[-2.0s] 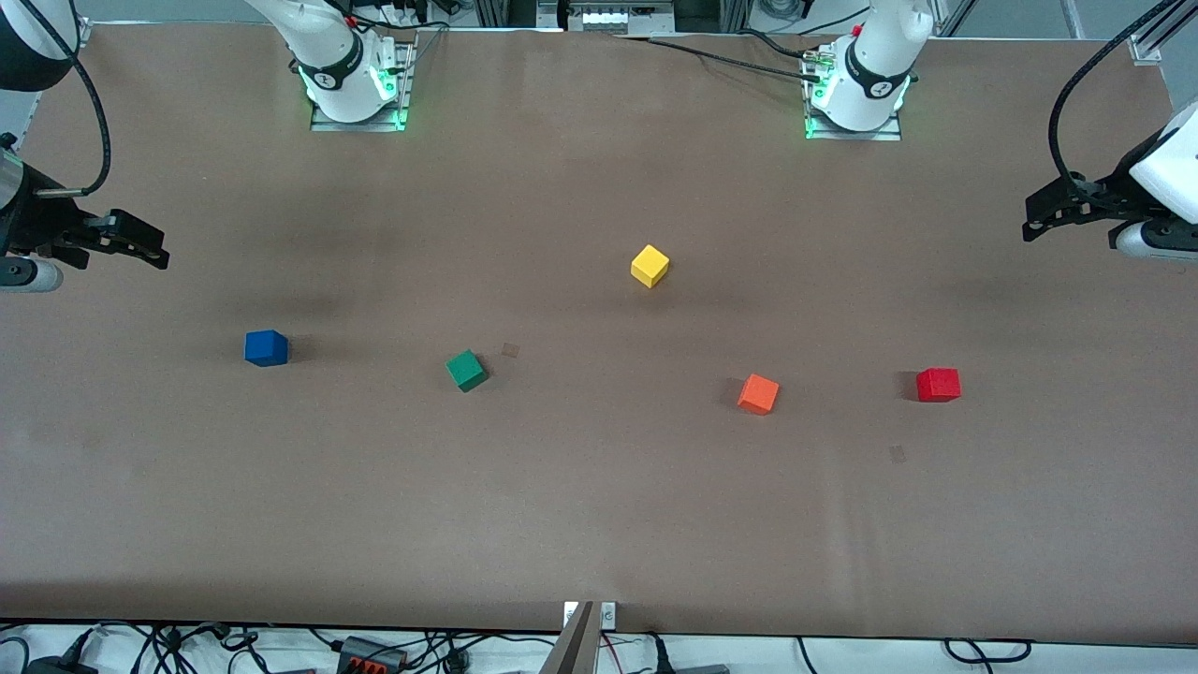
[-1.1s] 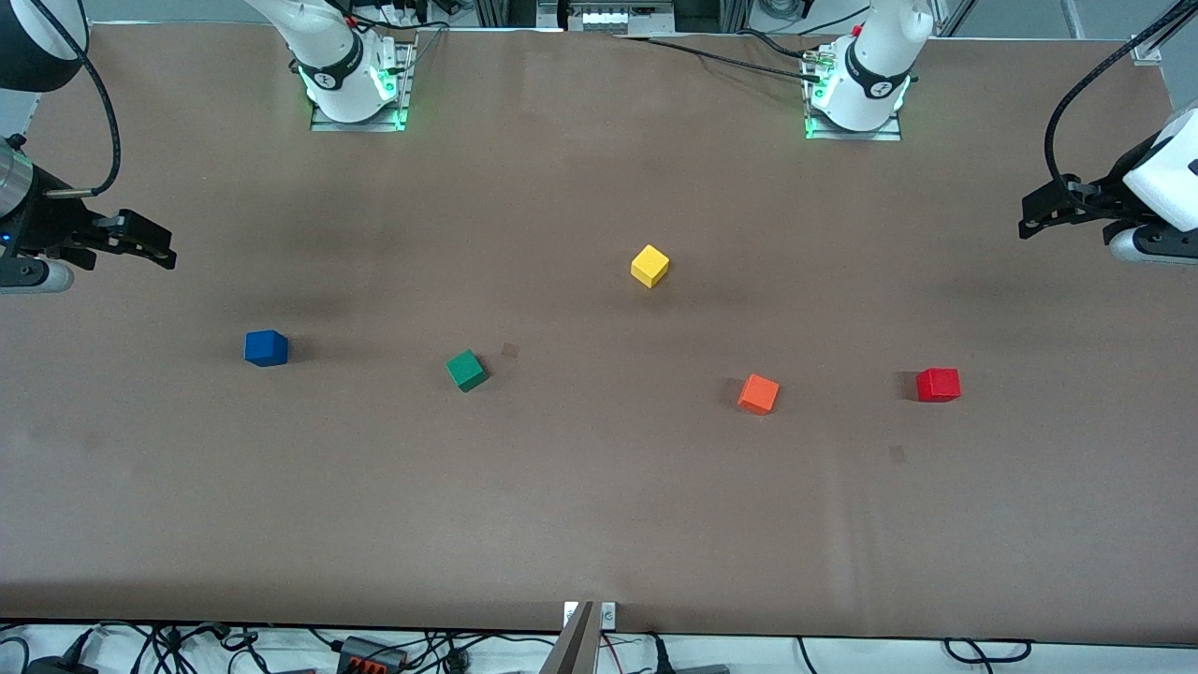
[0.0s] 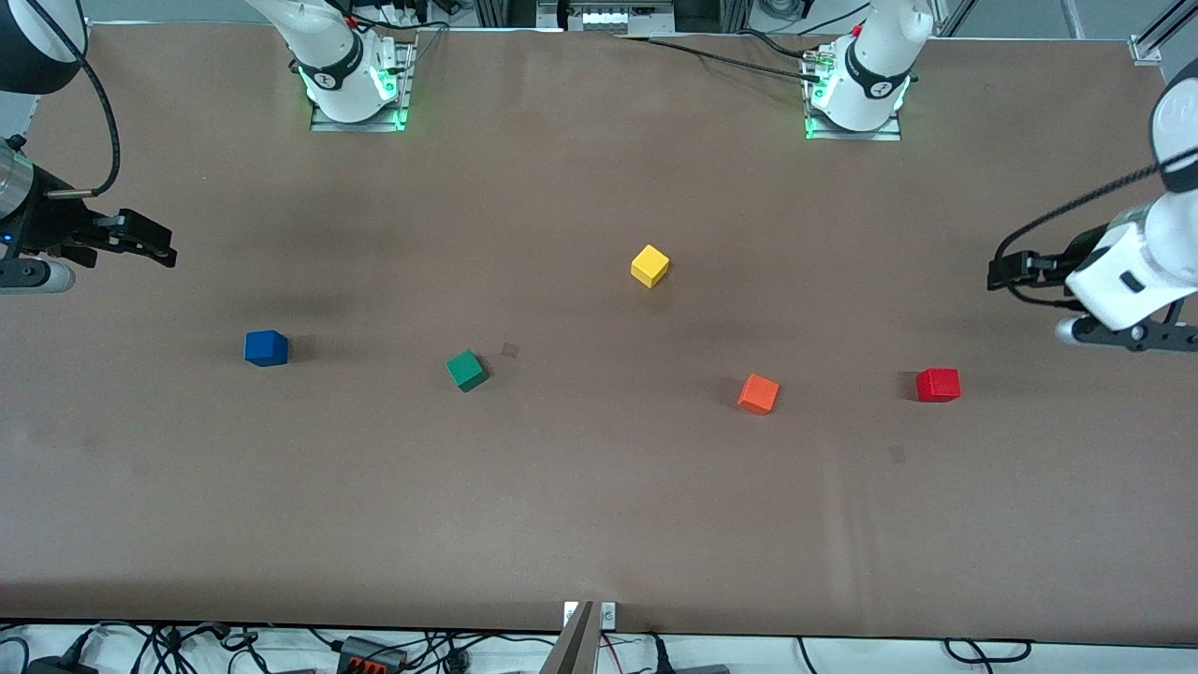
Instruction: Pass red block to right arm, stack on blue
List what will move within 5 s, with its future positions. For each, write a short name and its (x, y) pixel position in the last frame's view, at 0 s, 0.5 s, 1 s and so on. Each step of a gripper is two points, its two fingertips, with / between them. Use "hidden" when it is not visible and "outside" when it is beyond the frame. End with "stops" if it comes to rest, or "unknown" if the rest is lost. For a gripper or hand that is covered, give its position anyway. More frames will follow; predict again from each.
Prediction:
red block: (938, 384) (938, 384) (938, 384) (938, 384) (938, 384) (940, 383) (939, 379) (910, 347) (863, 323) (784, 309) (692, 312)
robot's left gripper: (991, 285)/(1060, 291) (989, 355)/(1050, 356) (954, 372)/(1009, 374) (928, 378)/(979, 381) (921, 385)/(971, 390) (925, 387)/(955, 390) (931, 382)/(961, 387) (919, 335)/(946, 349) (855, 308)/(866, 336) (783, 286)/(777, 324) (685, 297)/(680, 340)
robot's right gripper: (97, 261)/(169, 260) (108, 267)/(178, 267) (118, 273)/(187, 272) (120, 273)/(189, 272) (129, 275)/(198, 272) (136, 276)/(203, 273) (137, 276)/(204, 274) (138, 277)/(205, 274) (152, 278)/(216, 275) (238, 271)/(285, 265) (345, 275)/(368, 266)

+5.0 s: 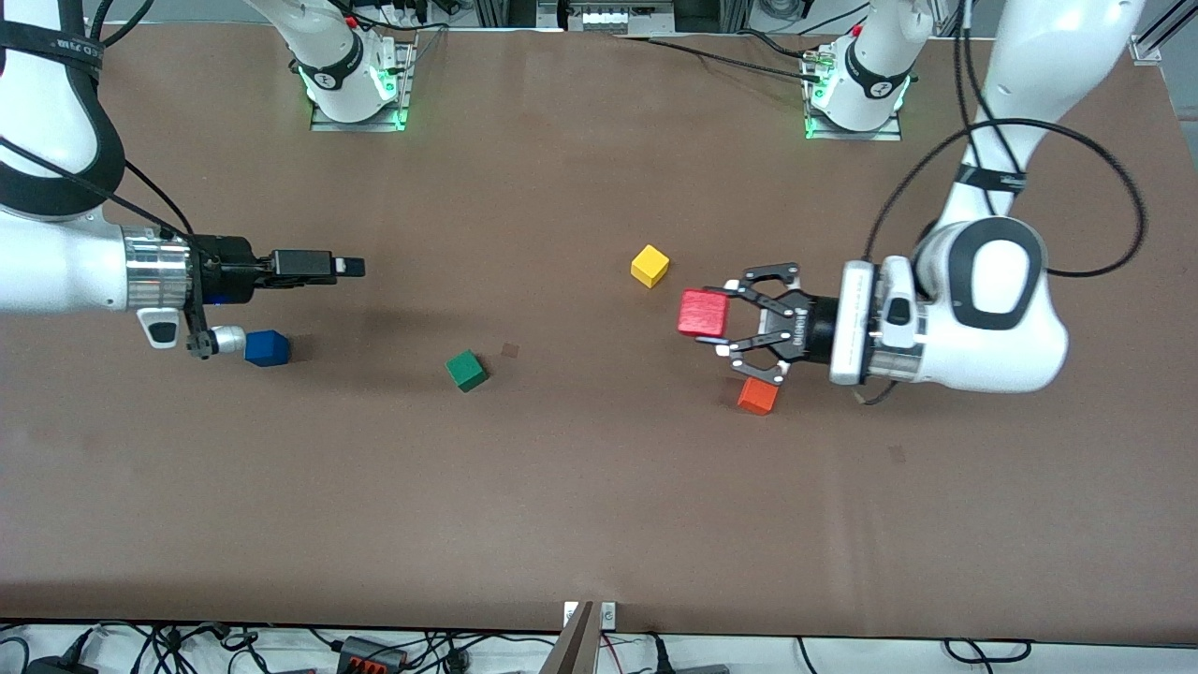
red block: (702, 313) (596, 307) (540, 301) (515, 295) (504, 292) (504, 292) (504, 292) (497, 293) (471, 297) (445, 301) (403, 307)
robot's left gripper: (698, 294)/(692, 336) (582, 292)/(583, 336) (513, 277)/(517, 318) (499, 273)/(503, 314) (499, 273)/(503, 315) (499, 273)/(503, 315) (499, 274)/(503, 315) (498, 273)/(503, 315) (502, 268)/(510, 325) (525, 269)/(534, 342) (638, 258)/(629, 333)
robot's right gripper: (337, 275)/(362, 267) (423, 281)/(433, 273) (468, 291)/(464, 289) (492, 294)/(492, 292) (505, 301)/(504, 298) (510, 304)/(509, 302) (513, 300)/(513, 298) (517, 293)/(518, 289) (517, 293)/(517, 289) (495, 300)/(499, 295) (396, 305)/(411, 298)

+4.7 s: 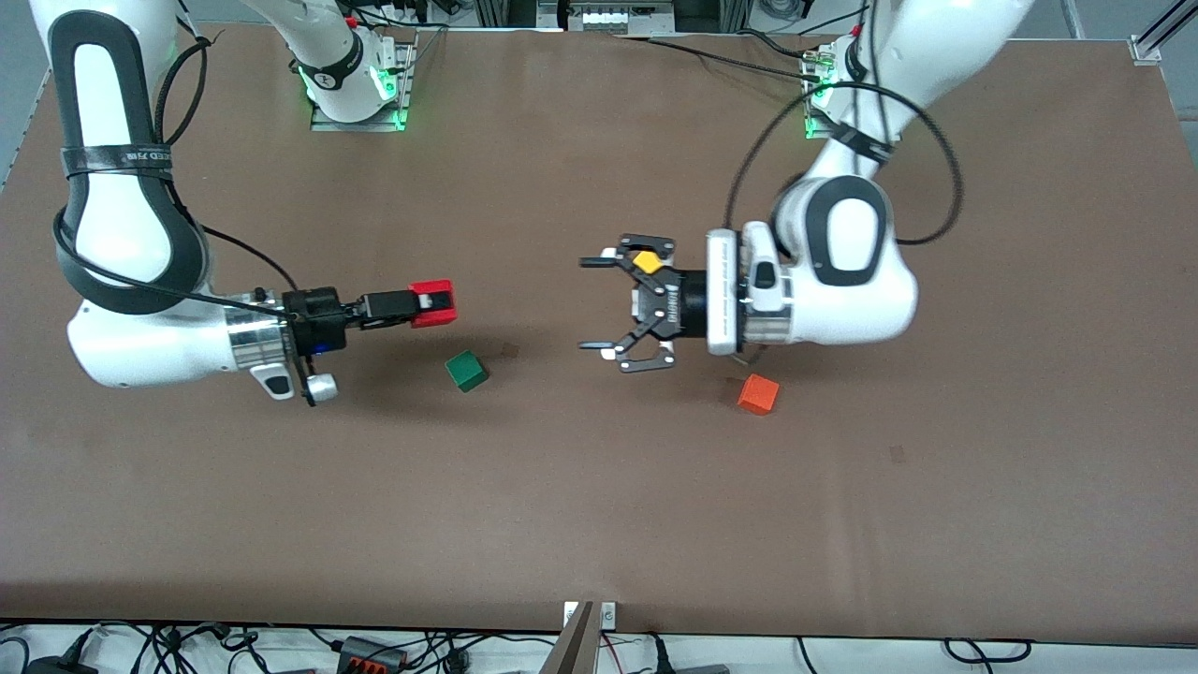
red block: (432, 303) (375, 311) (319, 319) (262, 327) (249, 331) stops
robot's left gripper: (579, 265)/(578, 341) (654, 250)/(645, 322) (710, 247)/(710, 309) (808, 258)/(846, 309) (907, 281)/(971, 293) (1006, 265)/(1080, 260) (1026, 241)/(1103, 236) (1015, 236)/(1092, 232) (1013, 235)/(1090, 232) stops
robot's right gripper: (441, 303)/(447, 297) (344, 310)/(366, 303) (261, 337)/(291, 331) (247, 330)/(277, 325) (235, 332)/(265, 329) (236, 338)/(265, 336) (234, 343)/(264, 340) (239, 341)/(268, 340) (241, 339)/(270, 337) (233, 340)/(273, 337) (208, 323)/(259, 322)

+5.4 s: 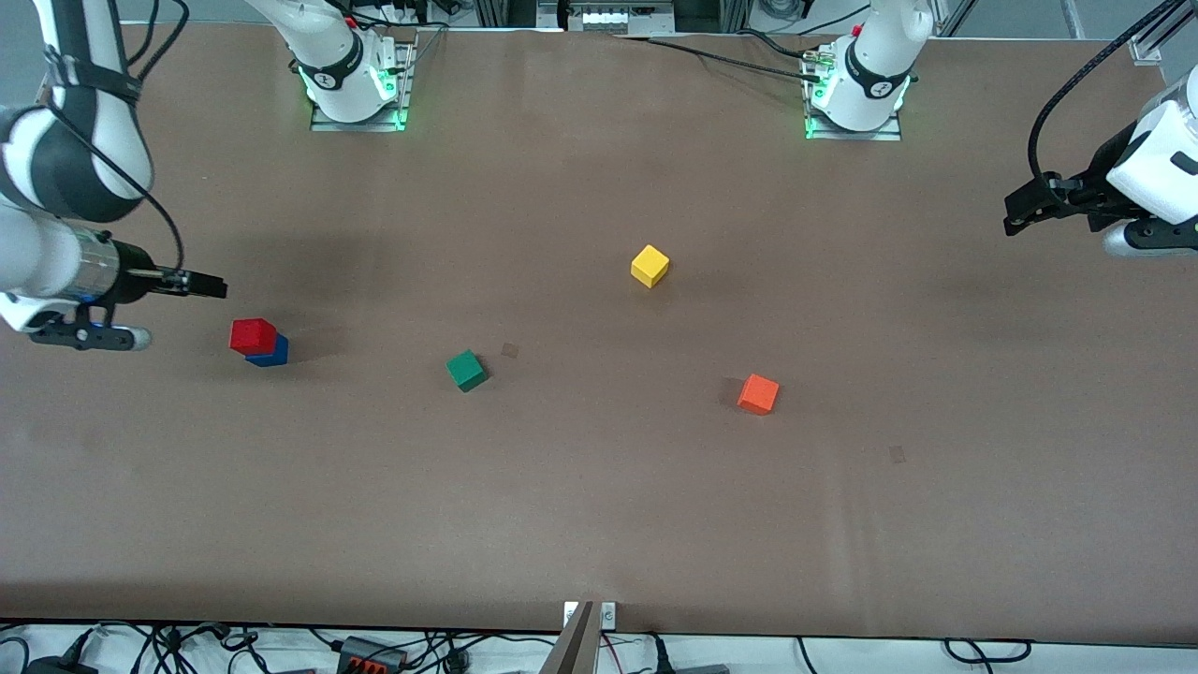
robot's right gripper: (162, 283)/(219, 289) (87, 286)/(153, 295) (67, 287)/(134, 297) (38, 285)/(108, 296) (33, 278)/(103, 287) (61, 257)/(129, 263) (74, 232)/(142, 238) (74, 244)/(142, 249) (78, 246)/(146, 251) (82, 247)/(151, 252) (90, 249)/(159, 252)

